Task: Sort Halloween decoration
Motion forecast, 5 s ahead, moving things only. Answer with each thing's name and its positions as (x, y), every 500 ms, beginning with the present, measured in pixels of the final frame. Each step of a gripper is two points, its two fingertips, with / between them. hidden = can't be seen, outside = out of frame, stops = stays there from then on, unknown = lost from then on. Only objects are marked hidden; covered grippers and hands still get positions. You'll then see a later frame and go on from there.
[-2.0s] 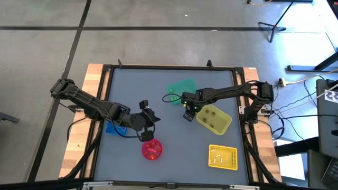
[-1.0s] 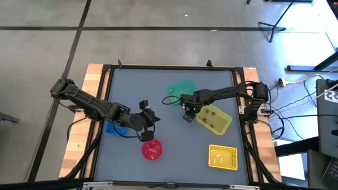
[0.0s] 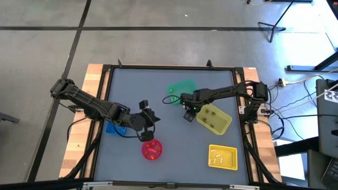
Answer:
small purple decoration: (184, 107) (184, 107) (184, 107) hidden hidden hidden (153, 112) (134, 111) (121, 110) (119, 111) (119, 115)
robot's left gripper: (160, 119)/(160, 119) (160, 119)/(160, 120) (160, 119)/(160, 119) (160, 119)/(160, 119) (160, 119)/(160, 119) (156, 120)/(156, 120) (134, 114)/(134, 114) (126, 103)/(126, 103) (120, 96)/(120, 96) (127, 100)/(127, 100) (128, 99)/(128, 99)
robot's right gripper: (191, 116)/(194, 112) (192, 115)/(193, 112) (192, 115)/(193, 112) (190, 114)/(192, 112) (184, 119)/(186, 117) (167, 119)/(168, 117) (153, 113)/(154, 111) (135, 111)/(135, 108) (121, 109)/(122, 107) (121, 109)/(122, 107) (120, 117)/(121, 114)

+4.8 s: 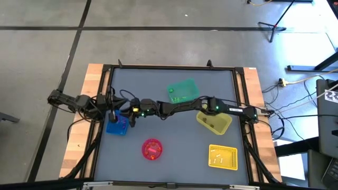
robot's right gripper: (120, 114)/(121, 111) (120, 118)/(122, 114) (121, 116)/(123, 112) (131, 115)/(131, 114) (160, 125)/(160, 124) (191, 112)/(191, 112) (204, 114)/(204, 114) (207, 116)/(207, 116) (209, 115)/(209, 115) (210, 111)/(210, 111) (210, 106)/(210, 106)

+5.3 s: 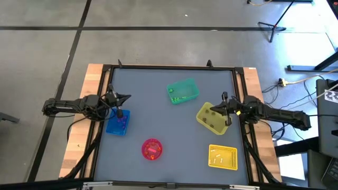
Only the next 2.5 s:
robot's right gripper: (210, 109)/(210, 109) (212, 106)/(212, 106) (212, 102)/(212, 102) stops

